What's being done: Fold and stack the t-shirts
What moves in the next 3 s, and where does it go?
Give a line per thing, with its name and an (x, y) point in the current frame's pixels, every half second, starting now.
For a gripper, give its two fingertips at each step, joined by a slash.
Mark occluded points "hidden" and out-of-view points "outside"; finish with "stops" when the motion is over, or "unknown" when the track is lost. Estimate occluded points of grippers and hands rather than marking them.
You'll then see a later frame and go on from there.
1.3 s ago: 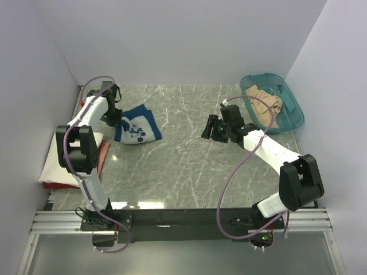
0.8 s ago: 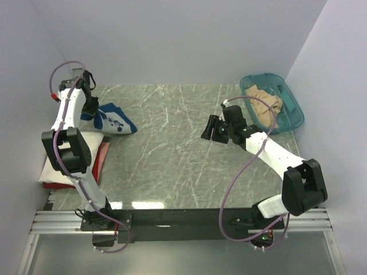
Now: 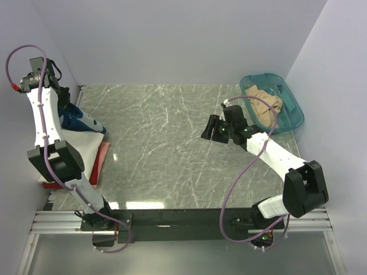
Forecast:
blue t-shirt with cartoon print: (78, 119) (74, 118) (75, 123) (74, 142) (69, 156) stops
robot's left gripper: (68, 104)/(68, 104) (61, 101)/(61, 101) (62, 107)/(62, 107) (58, 146)/(58, 145) (60, 162)/(65, 140) (109, 136)/(123, 121) (164, 144)/(182, 139)
robot's right gripper: (202, 136)/(211, 138) (202, 137)/(212, 139) (201, 138)/(211, 140) (193, 145)/(203, 146) (191, 153)/(202, 153) (193, 147)/(206, 147) (205, 144)/(221, 146)

